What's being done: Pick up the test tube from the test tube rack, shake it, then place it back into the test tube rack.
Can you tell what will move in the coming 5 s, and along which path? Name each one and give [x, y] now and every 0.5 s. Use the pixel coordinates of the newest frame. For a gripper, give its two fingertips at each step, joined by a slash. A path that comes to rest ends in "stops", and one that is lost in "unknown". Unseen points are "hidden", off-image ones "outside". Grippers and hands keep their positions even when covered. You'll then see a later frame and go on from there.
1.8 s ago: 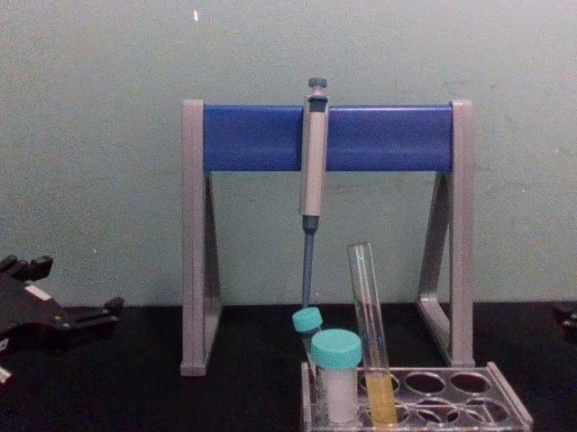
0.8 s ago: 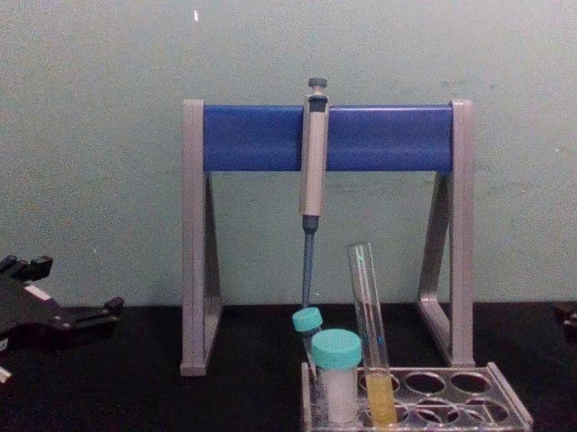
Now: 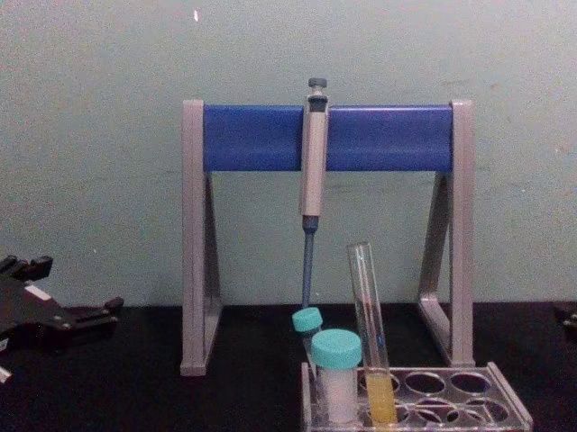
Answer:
robot's right gripper: [561, 309]/outside [561, 309]/outside [562, 313]/outside [534, 329]/outside [462, 329]/[517, 293] [383, 324]/[432, 288] [343, 320]/[392, 289] [335, 319]/[384, 289] [338, 316]/[379, 291] [352, 308]/[370, 297] [357, 306]/[368, 299]

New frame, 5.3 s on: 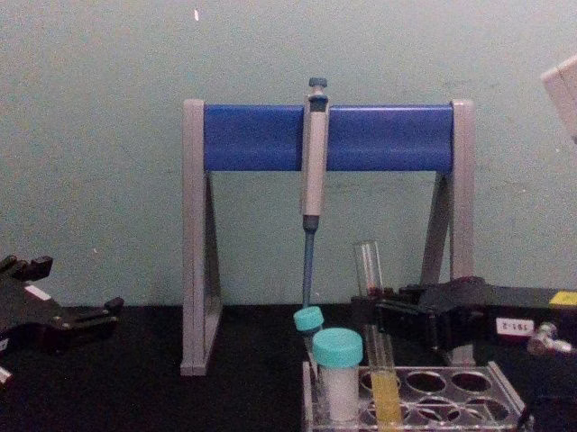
glass test tube with yellow liquid: [379, 341] [389, 336] [401, 307] [410, 264] [416, 242] [422, 220] [472, 239] [421, 242] [419, 220] [467, 229] [422, 244]
robot's right gripper: [357, 306]/[369, 298] [373, 298]/[385, 290] [393, 267]/[405, 259] [401, 199]/[413, 193] [402, 167]/[415, 163] [407, 164]/[420, 160] [460, 184]/[472, 179] [410, 186]/[423, 181] [409, 168]/[421, 164] [458, 177]/[470, 172] [416, 188]/[428, 183]

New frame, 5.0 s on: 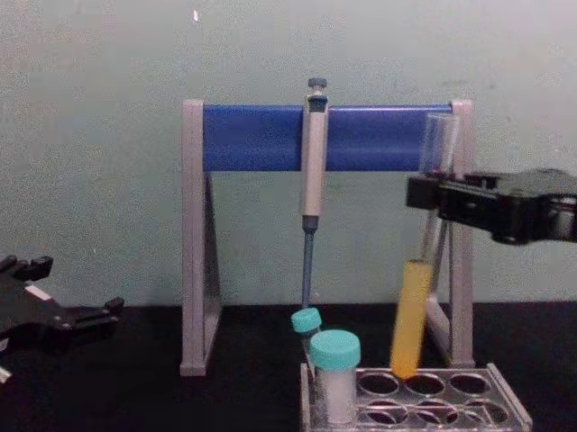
glass test tube with yellow liquid: [422, 244] [437, 241] [453, 237] [468, 234] [445, 250] [419, 227] [426, 219] [426, 218] [426, 216] [421, 237] [409, 262]
robot's right gripper: [416, 188]/[428, 183] [406, 163]/[419, 159] [422, 163]/[435, 159] [458, 182]/[471, 176] [425, 198]/[437, 191] [408, 169]/[421, 165] [419, 170]/[431, 165] [419, 169]/[431, 164] [418, 163]/[431, 159] [412, 180]/[423, 174] [397, 208]/[408, 202]

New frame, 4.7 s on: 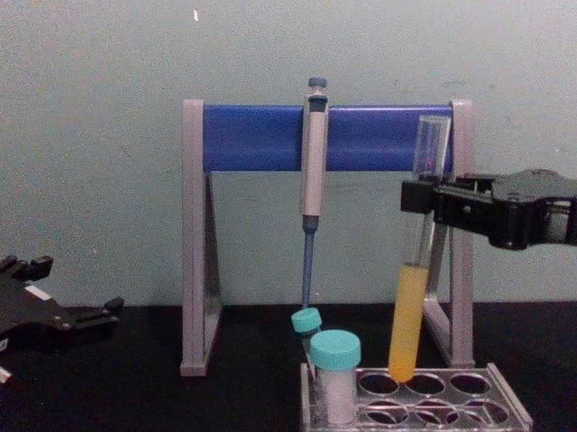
glass test tube with yellow liquid: [417, 247] [404, 272] [398, 292] [394, 314] [389, 332] [386, 341] [382, 343] [390, 344] stops
robot's right gripper: [406, 193]/[417, 186] [391, 215]/[402, 209] [385, 233]/[397, 226] [380, 264]/[391, 256] [374, 288]/[386, 280] [368, 307]/[379, 299] [368, 308]/[379, 300] [355, 314]/[386, 293] [348, 320]/[396, 287] [351, 301]/[399, 269] [396, 182]/[449, 159]

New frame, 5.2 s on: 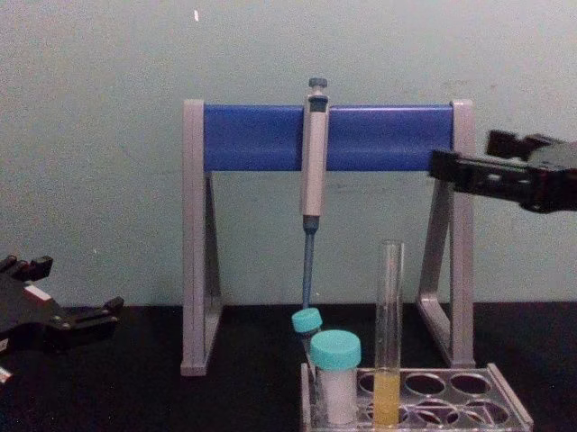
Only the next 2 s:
robot's right gripper: [436, 160]/[494, 138] [509, 244]/outside [524, 349]/outside [525, 377]/outside [525, 377]/outside

